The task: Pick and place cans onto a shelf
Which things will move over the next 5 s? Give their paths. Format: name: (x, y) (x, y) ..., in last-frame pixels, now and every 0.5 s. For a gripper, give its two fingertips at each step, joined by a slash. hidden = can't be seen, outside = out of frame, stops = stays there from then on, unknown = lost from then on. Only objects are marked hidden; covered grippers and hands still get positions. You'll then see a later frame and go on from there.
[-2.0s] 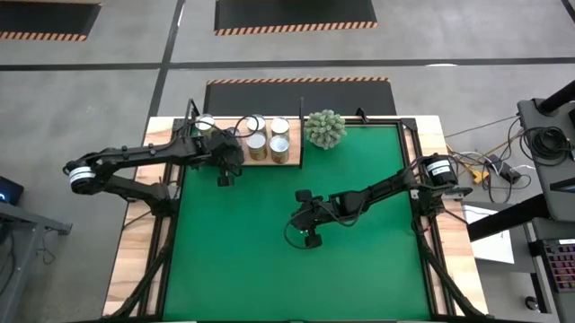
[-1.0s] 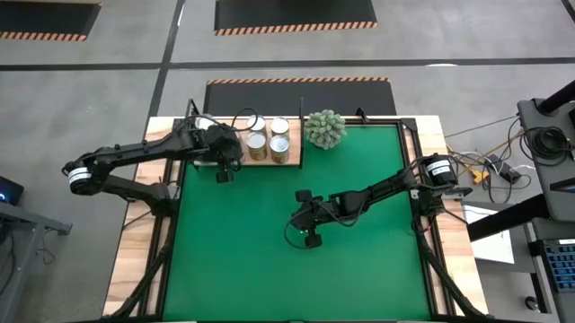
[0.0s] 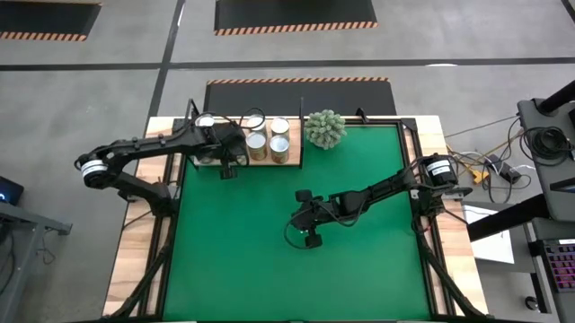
robot's left gripper: (235, 154)/(235, 154) (233, 154)/(233, 154) (232, 150)/(232, 150) (239, 151)/(239, 151) (248, 155)/(248, 155) (250, 157)/(250, 157) (250, 150)/(250, 150) (233, 140)/(233, 140) stops
robot's right gripper: (291, 223)/(291, 223) (291, 223)/(291, 223) (290, 223)/(290, 223) (290, 223)/(290, 223) (296, 219)/(296, 219) (297, 206)/(297, 206) (277, 169)/(277, 169) (258, 138)/(258, 138) (256, 134)/(256, 134) (257, 138)/(257, 138) (258, 141)/(258, 141)

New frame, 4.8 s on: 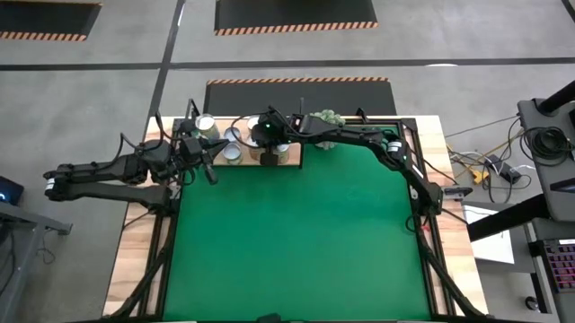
robot's left gripper: (229, 140)/(229, 140) (229, 140)/(229, 140) (229, 140)/(229, 140) (229, 140)/(229, 140) (229, 140)/(229, 140) (232, 148)/(232, 148) (226, 143)/(226, 143) (211, 135)/(211, 135) (210, 130)/(210, 130) (200, 142)/(200, 142) (202, 144)/(202, 144)
robot's right gripper: (258, 139)/(258, 139) (257, 144)/(257, 144) (257, 143)/(257, 143) (256, 139)/(256, 139) (256, 126)/(256, 126) (258, 154)/(258, 154) (289, 175)/(289, 175) (295, 173)/(295, 173) stops

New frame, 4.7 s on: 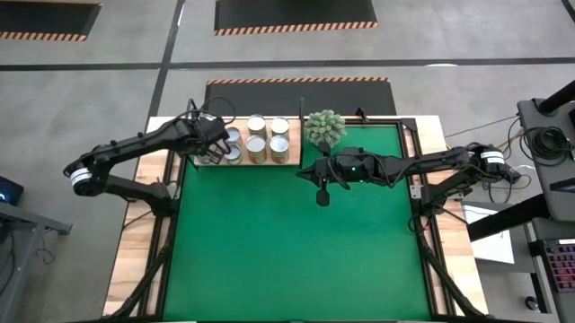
robot's left gripper: (200, 143)/(200, 143) (202, 144)/(202, 144) (203, 144)/(203, 144) (204, 144)/(204, 144) (205, 144)/(205, 144) (204, 143)/(204, 143) (217, 147)/(217, 147) (235, 213)/(235, 213) (220, 230)/(220, 230) (213, 221)/(213, 221) (211, 215)/(211, 215)
robot's right gripper: (296, 174)/(296, 174) (296, 174)/(296, 174) (296, 174)/(296, 174) (296, 174)/(296, 174) (296, 174)/(296, 174) (296, 174)/(296, 174) (297, 177)/(297, 177) (312, 179)/(312, 179) (326, 178)/(326, 178) (340, 179)/(340, 179) (353, 180)/(353, 180)

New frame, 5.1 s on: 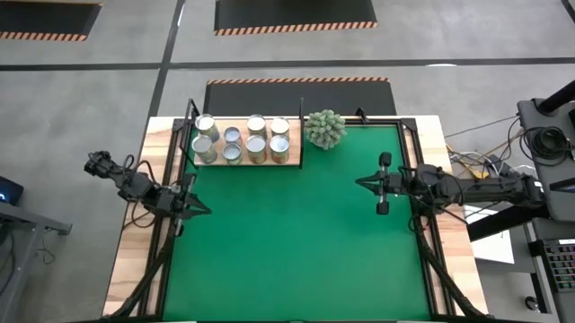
robot's right gripper: (355, 181)/(355, 181) (361, 188)/(361, 188) (362, 191)/(362, 191) (362, 180)/(362, 180) stops

